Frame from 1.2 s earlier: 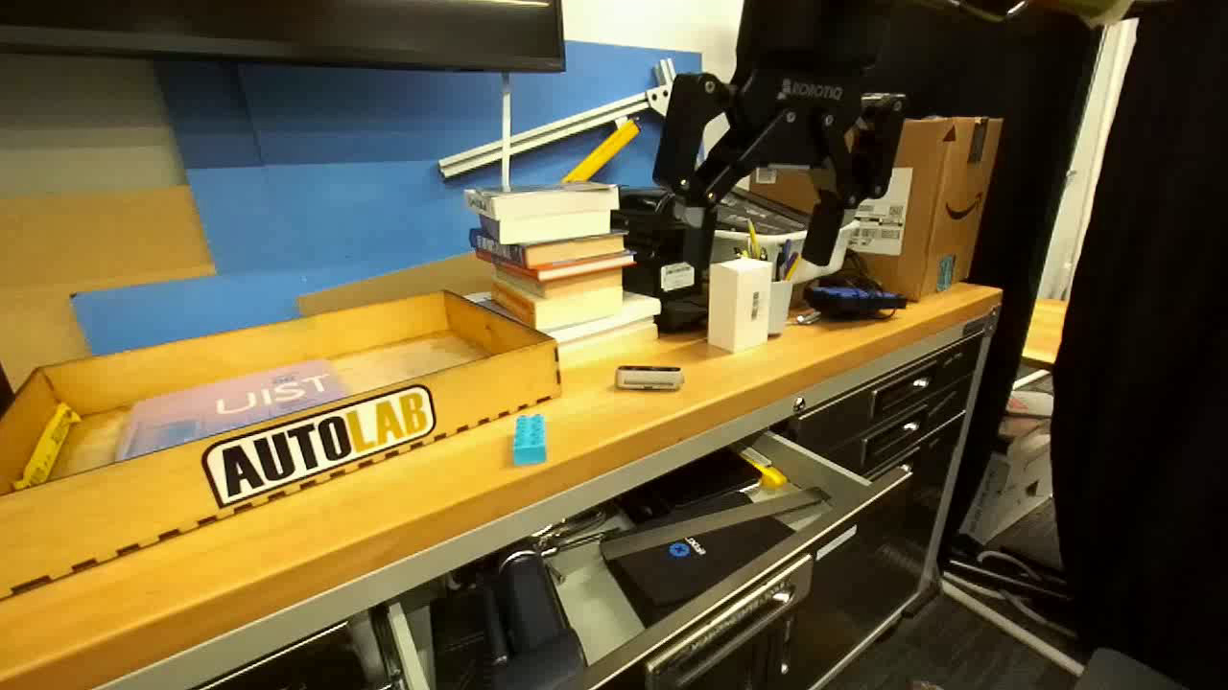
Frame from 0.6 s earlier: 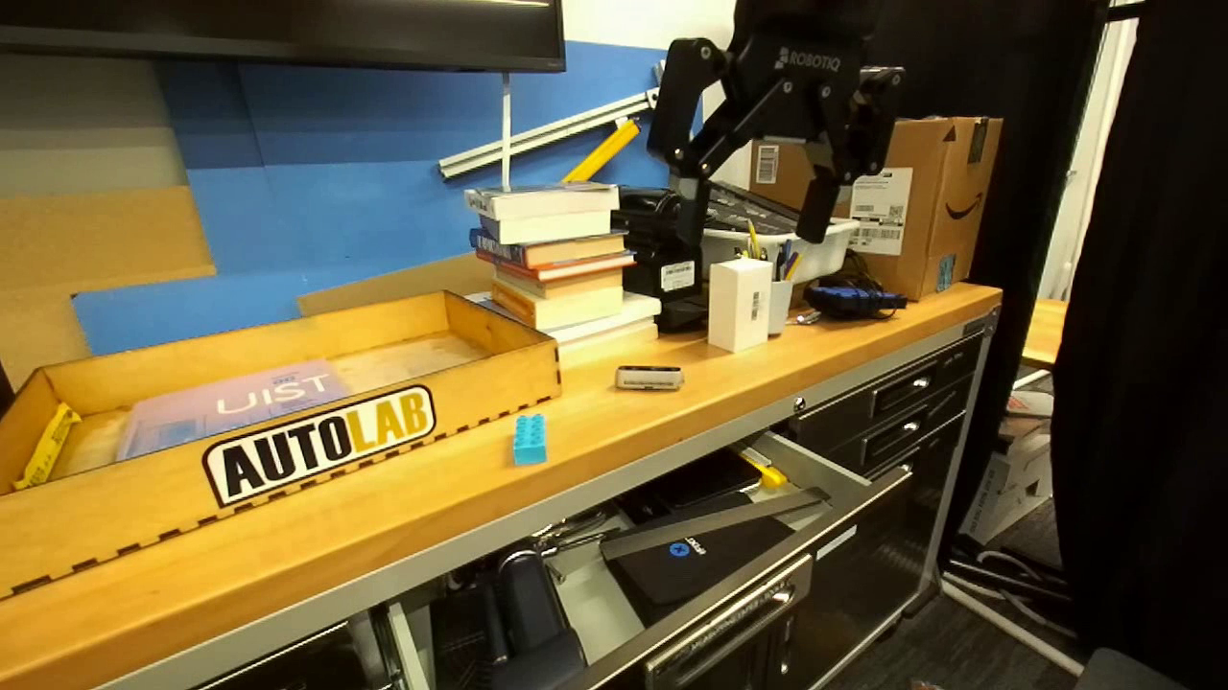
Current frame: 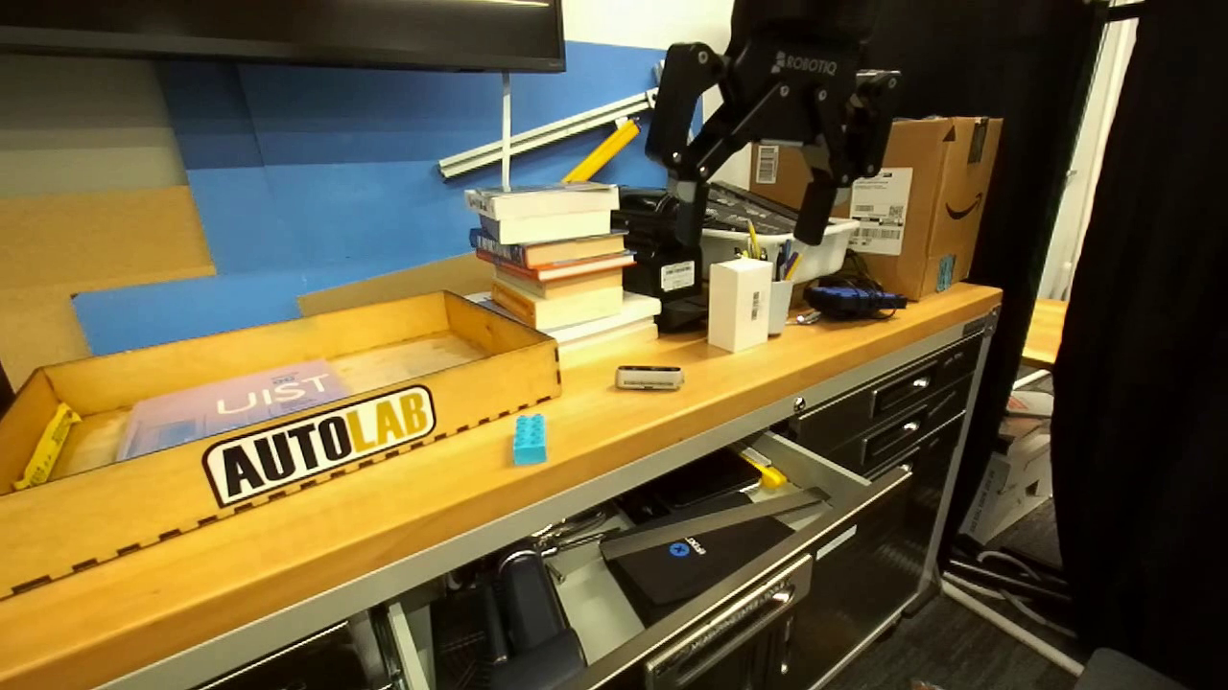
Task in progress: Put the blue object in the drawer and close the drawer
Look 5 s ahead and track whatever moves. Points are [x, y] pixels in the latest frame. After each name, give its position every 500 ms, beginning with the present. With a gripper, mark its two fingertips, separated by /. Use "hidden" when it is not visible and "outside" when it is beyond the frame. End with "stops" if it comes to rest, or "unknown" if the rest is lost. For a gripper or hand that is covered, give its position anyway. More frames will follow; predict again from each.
blue toy brick: [530, 439] [530, 439] [530, 439] [530, 439] [530, 439] [529, 439] [555, 450] [618, 482] [659, 518] [670, 539] [670, 539]
gripper: [803, 240]/[693, 241] [683, 267]/[584, 271] [578, 366]/[487, 382] [541, 408]/[453, 426] [560, 407]/[478, 420] [543, 430]/[503, 436] [565, 434]/[534, 438] [644, 478]/[610, 484] [676, 497]/[640, 495] [727, 514]/[640, 507] [777, 564]/[673, 577]

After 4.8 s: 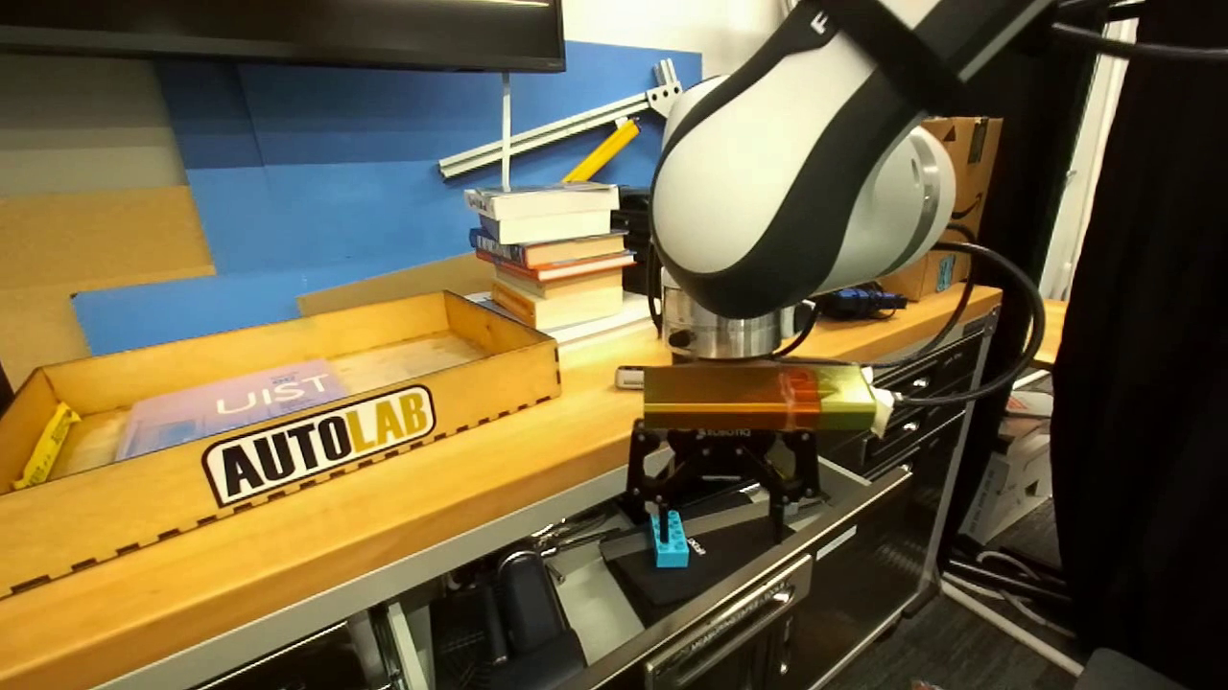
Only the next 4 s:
black drawer with metal handle: [656, 583] [656, 583] [649, 581] [623, 573] [603, 564] [599, 562] stops
gripper: [770, 538]/[669, 539] [772, 617]/[674, 648] [759, 669]/outside [722, 625]/[630, 640] [693, 560]/[608, 555] [704, 581]/[618, 587] [723, 602]/[636, 615] [731, 593]/[647, 602] [718, 577]/[637, 579]

